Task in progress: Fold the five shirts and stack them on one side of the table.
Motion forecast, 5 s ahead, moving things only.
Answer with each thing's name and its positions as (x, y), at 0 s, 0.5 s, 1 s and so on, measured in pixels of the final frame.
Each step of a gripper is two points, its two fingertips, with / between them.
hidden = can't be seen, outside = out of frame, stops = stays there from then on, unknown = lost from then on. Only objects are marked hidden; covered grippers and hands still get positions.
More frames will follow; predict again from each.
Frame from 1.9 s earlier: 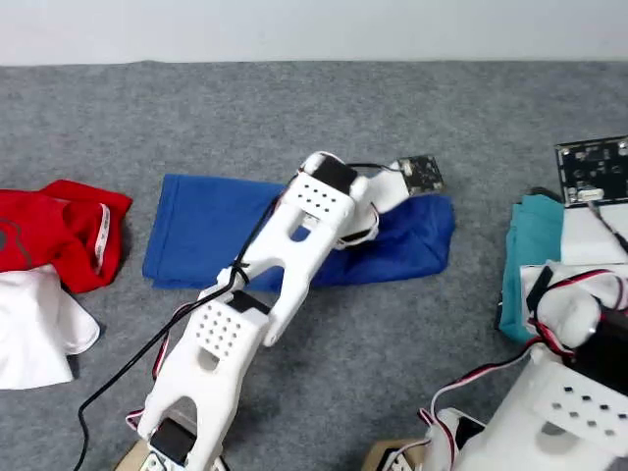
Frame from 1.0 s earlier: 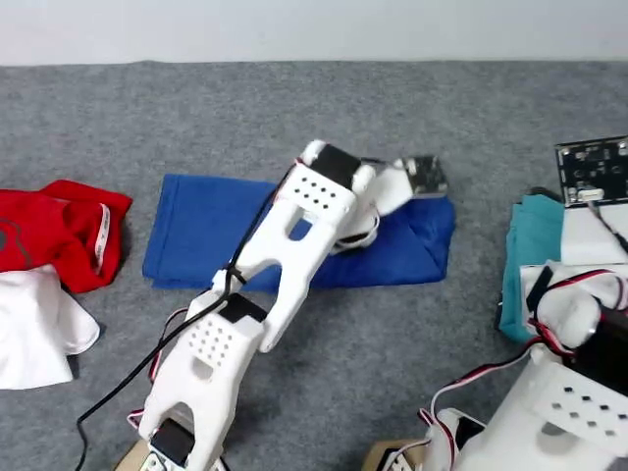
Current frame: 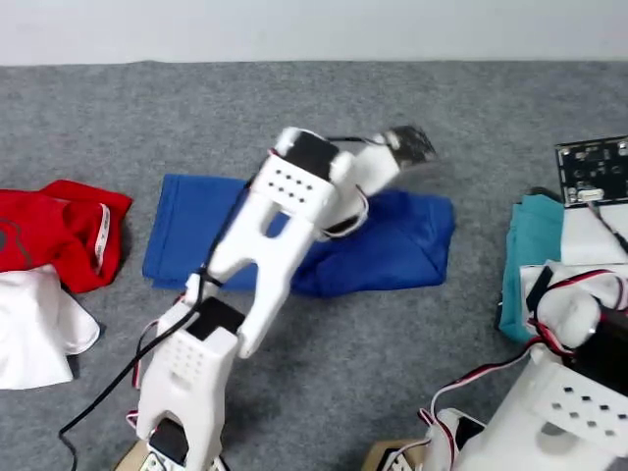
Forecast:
blue shirt: (296, 238) (296, 238) (296, 238) (296, 237) (304, 233) (318, 227) (332, 222) (347, 225) (352, 240) (353, 247) (348, 250)
left gripper: (318, 239)/(308, 231) (205, 221)/(167, 214) (192, 241)/(146, 231) (181, 239)/(158, 233) (205, 228)/(193, 223) (254, 216)/(244, 210) (304, 204)/(294, 196) (365, 222)/(356, 213) (347, 217)/(333, 204) (317, 237)/(300, 222) (295, 257)/(280, 245)
right gripper: (554, 275)/(579, 278) (554, 275)/(579, 278) (554, 275)/(579, 278) (554, 275)/(579, 278) (554, 275)/(579, 278) (554, 275)/(579, 278) (554, 275)/(579, 278) (554, 275)/(579, 278) (554, 275)/(579, 278) (547, 279)/(572, 282) (541, 282)/(566, 284)

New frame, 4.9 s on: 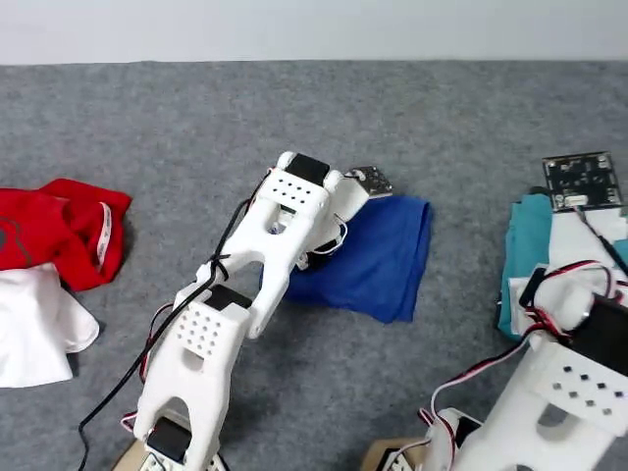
blue shirt: (348, 250) (347, 249) (347, 249) (348, 248) (351, 244) (351, 245) (347, 244) (344, 244) (360, 228) (371, 213) (372, 210)
left gripper: (297, 267)/(284, 255) (284, 218)/(267, 206) (143, 188)/(124, 184) (81, 204)/(63, 204) (84, 206)/(66, 206) stops
right gripper: (543, 283)/(567, 285) (533, 281)/(559, 282) (432, 247)/(456, 239) (411, 237)/(435, 228) (405, 224)/(426, 215) (398, 226)/(420, 219) (389, 230)/(408, 223) (380, 234)/(397, 228) (396, 214)/(407, 205) (415, 184)/(425, 174) (405, 169)/(429, 170)

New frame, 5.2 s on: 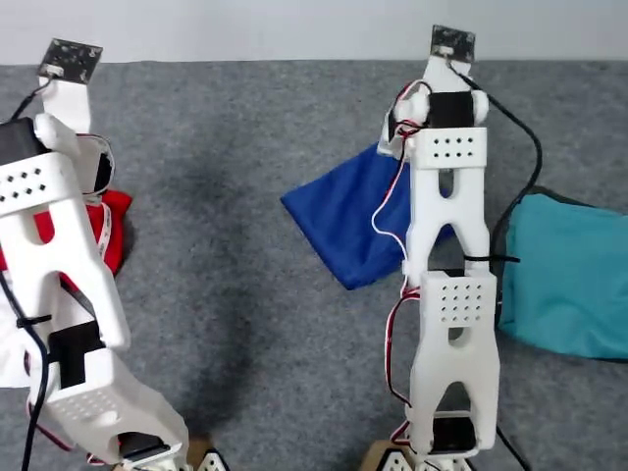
blue shirt: (372, 210) (372, 210) (372, 210) (369, 209) (394, 208) (479, 188) (526, 196) (557, 227) (577, 272) (593, 281) (595, 282)
left gripper: (86, 210)/(69, 210) (86, 210)/(69, 210) (86, 210)/(69, 210) (86, 210)/(69, 210) (86, 210)/(69, 210) (86, 210)/(69, 210) (86, 210)/(69, 210) (91, 209)/(74, 209) (99, 208)/(82, 207) stops
right gripper: (396, 167)/(428, 173) (378, 187)/(413, 199) (360, 208)/(398, 225) (369, 217)/(380, 224) (413, 210)/(424, 213) (484, 194)/(496, 194) (535, 205)/(547, 206) (575, 236)/(586, 238) (608, 281)/(619, 283) outside outside

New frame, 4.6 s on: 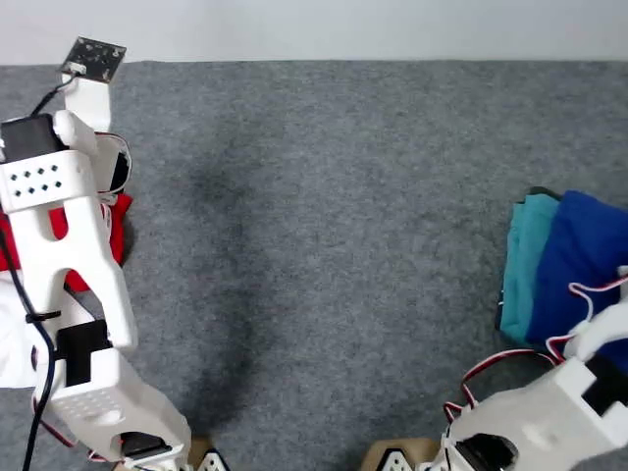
left gripper: (101, 208)/(83, 207) (101, 208)/(83, 207) (101, 208)/(83, 207) (101, 208)/(83, 207) (101, 208)/(83, 207) (101, 208)/(83, 207) (103, 208)/(85, 207) (104, 208)/(86, 207) (104, 208)/(86, 207) (103, 208)/(85, 207) (53, 281)/(12, 287)
right gripper: outside outside (567, 267)/(581, 264) (571, 250)/(587, 250) (587, 234)/(604, 236) outside outside (579, 275)/(595, 269) (571, 267)/(587, 261) (557, 254)/(574, 248) (523, 299)/(540, 293)

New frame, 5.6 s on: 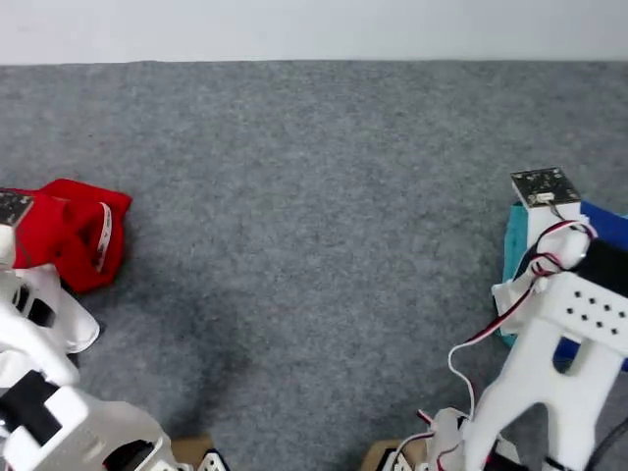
white shirt: (34, 329) (34, 329) (105, 278) (165, 240) (180, 252) (191, 261) stops
left gripper: (49, 328)/(12, 332) (35, 339)/(24, 337) (107, 235)/(95, 232) (165, 161)/(150, 157) (166, 204)/(135, 204) (175, 240)/(131, 242) (148, 246)/(108, 250) (45, 249)/(10, 259) outside outside outside
right gripper: (524, 300)/(541, 296) (525, 300)/(542, 296) (525, 300)/(542, 296) (522, 301)/(539, 297) (506, 303)/(523, 298) (485, 303)/(503, 297) (418, 289)/(435, 279) (322, 267)/(338, 249) (273, 257)/(289, 236) (224, 248)/(240, 223) (192, 229)/(207, 202)

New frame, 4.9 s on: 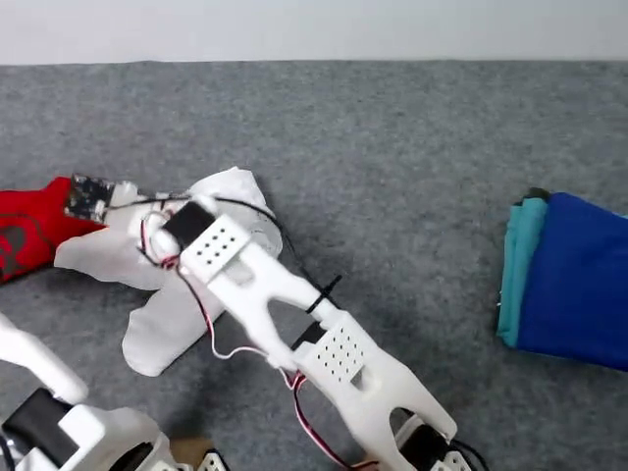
white shirt: (191, 261) (195, 255) (207, 250) (252, 248) (297, 246) (328, 239) (337, 222) (339, 221) (338, 230) stops
left gripper: outside outside (63, 256)/(24, 264) (110, 253)/(69, 257) (158, 249)/(115, 250) (162, 249)/(118, 250) (101, 253)/(58, 261) (57, 265)/(21, 275) (25, 283)/(0, 292) outside outside
right gripper: (185, 240)/(200, 212) (223, 182)/(233, 164) (270, 135)/(276, 125) (350, 134)/(357, 124) (431, 132)/(438, 123) (477, 119)/(485, 111) (474, 89)/(481, 81) (458, 113)/(475, 100) (434, 173)/(466, 151) (320, 261)/(339, 232) (250, 367)/(255, 332)

